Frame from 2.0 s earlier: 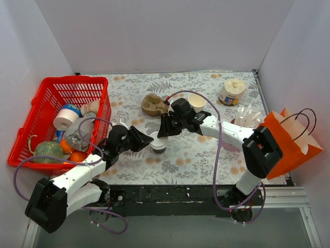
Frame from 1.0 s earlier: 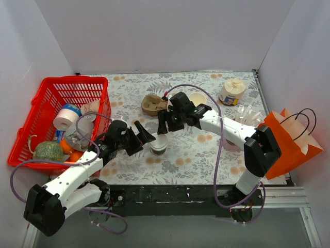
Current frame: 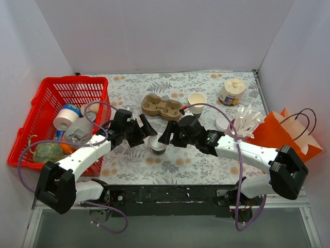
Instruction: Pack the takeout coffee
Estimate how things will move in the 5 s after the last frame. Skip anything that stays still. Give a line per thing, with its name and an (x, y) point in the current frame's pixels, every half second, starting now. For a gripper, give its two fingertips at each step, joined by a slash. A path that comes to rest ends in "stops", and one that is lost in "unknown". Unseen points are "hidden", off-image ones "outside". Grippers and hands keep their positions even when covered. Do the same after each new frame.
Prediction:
black coffee cup with white lid: (158, 144) (156, 144) (154, 143) (151, 141) (151, 141) (152, 140) (152, 140) (152, 139) (152, 138) (151, 139) (150, 142)
robot's left gripper: (144, 142)/(157, 133) (147, 146)/(156, 138) (146, 150)/(154, 143) (142, 152)/(154, 141) (140, 144)/(152, 133) (140, 141)/(150, 130) (141, 145)/(150, 135) (144, 145)/(150, 139) (146, 143)/(150, 139) (145, 145)/(150, 138) (141, 147)/(151, 135)
robot's right gripper: (159, 140)/(170, 142) (162, 143)/(165, 144) (158, 136)/(161, 135) (152, 131)/(156, 128) (155, 129)/(166, 124) (155, 135)/(166, 132) (152, 135)/(162, 135) (153, 139)/(161, 139) (154, 138)/(160, 138) (152, 135)/(158, 134) (150, 133)/(161, 132)

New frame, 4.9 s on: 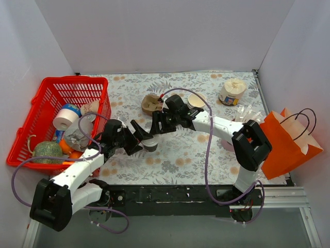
robot's right gripper: (150, 133)/(160, 132) (153, 135)/(162, 135) (152, 140)/(158, 141) (153, 143)/(158, 144) (151, 143)/(156, 145) (153, 143)/(155, 144) (154, 143)/(155, 143) (154, 141)/(156, 141) (156, 138)/(165, 138) (166, 134)/(179, 132) (162, 146)/(173, 144)

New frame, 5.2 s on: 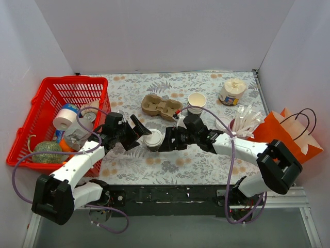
black coffee cup with white lid: (153, 140) (153, 140) (153, 140) (152, 138) (153, 135) (158, 129) (156, 129) (155, 130) (157, 129) (163, 128) (182, 132)
robot's left gripper: (139, 144)/(151, 132) (140, 144)/(152, 132) (142, 144)/(152, 133) (143, 144)/(152, 134) (144, 143)/(153, 134) (144, 146)/(153, 137) (136, 143)/(148, 133) (122, 145)/(135, 134) (122, 145)/(134, 135) (122, 146)/(134, 136) (124, 147)/(137, 137)
robot's right gripper: (159, 149)/(168, 148) (158, 146)/(165, 146) (157, 144)/(163, 144) (156, 142)/(159, 142) (159, 142)/(159, 142) (162, 143)/(162, 143) (157, 134)/(162, 128) (154, 136)/(161, 126) (159, 133)/(162, 130) (167, 132)/(170, 131) (188, 134)/(189, 135)

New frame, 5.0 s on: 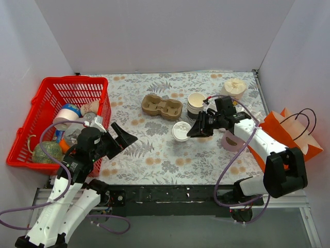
black coffee cup with white lid: (181, 132) (164, 132) (141, 131) (124, 136) (122, 134) stops
robot's left gripper: (124, 147)/(137, 137) (125, 147)/(138, 137) (121, 145)/(134, 138) (116, 147)/(129, 139) (114, 149)/(127, 140) (113, 147)/(127, 139) (119, 145)/(132, 136) (123, 145)/(137, 137) (133, 116)/(147, 105) (136, 111)/(149, 100) (140, 114)/(152, 103)
robot's right gripper: (187, 134)/(189, 135) (185, 135)/(187, 137) (147, 131)/(149, 131) (130, 137)/(132, 137) (125, 134)/(136, 138) (157, 110)/(174, 109) (252, 88)/(274, 94) (263, 87)/(284, 94) (188, 80)/(203, 75) (173, 89)/(184, 84) (173, 94)/(181, 91)

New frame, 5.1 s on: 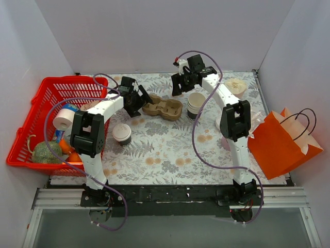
brown cardboard cup carrier: (162, 106) (163, 106) (163, 105) (162, 104) (162, 104) (166, 96) (164, 90) (158, 129) (147, 166) (133, 173) (134, 173)
brown cardboard cup carrier: (162, 109) (163, 108) (163, 107) (162, 106) (162, 106) (163, 103) (164, 100) stops
robot's left gripper: (140, 114)/(152, 103) (142, 115)/(154, 104) (142, 115)/(155, 105) (143, 115)/(155, 105) (144, 114)/(156, 103) (143, 108)/(155, 97) (139, 105)/(151, 94) (130, 124)/(141, 114) (125, 138)/(137, 128) (125, 141)/(138, 130) (129, 140)/(141, 130)
robot's right gripper: (173, 95)/(180, 91) (172, 102)/(178, 97) (174, 99)/(175, 98) (173, 96)/(173, 96) (170, 95)/(170, 95) (177, 87)/(177, 87) (177, 82)/(177, 82) (169, 128)/(169, 128) (162, 167)/(162, 167) (147, 158)/(158, 155) (234, 92)/(254, 98)

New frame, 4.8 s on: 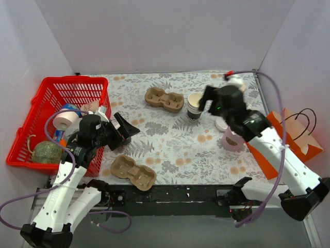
orange paper bag: (283, 143) (283, 143) (283, 145) (283, 144) (279, 134) (263, 112) (225, 79) (187, 97) (213, 113) (186, 130) (173, 134)
robot's left gripper: (127, 140)/(139, 130) (131, 139)/(143, 129) (131, 139)/(143, 129) (131, 139)/(143, 129) (131, 139)/(143, 129) (131, 140)/(142, 130) (128, 137)/(140, 127) (125, 139)/(137, 129) (123, 139)/(136, 129) (122, 140)/(136, 130) (120, 142)/(134, 132)
robot's right gripper: (199, 103)/(217, 105) (272, 92)/(294, 101) (279, 108)/(297, 119) (274, 108)/(284, 114) (289, 110)/(289, 110) (302, 67)/(302, 67) (236, 50)/(236, 50) (209, 63)/(209, 63) (205, 94)/(205, 94) (182, 106)/(182, 106) (151, 107)/(161, 102)

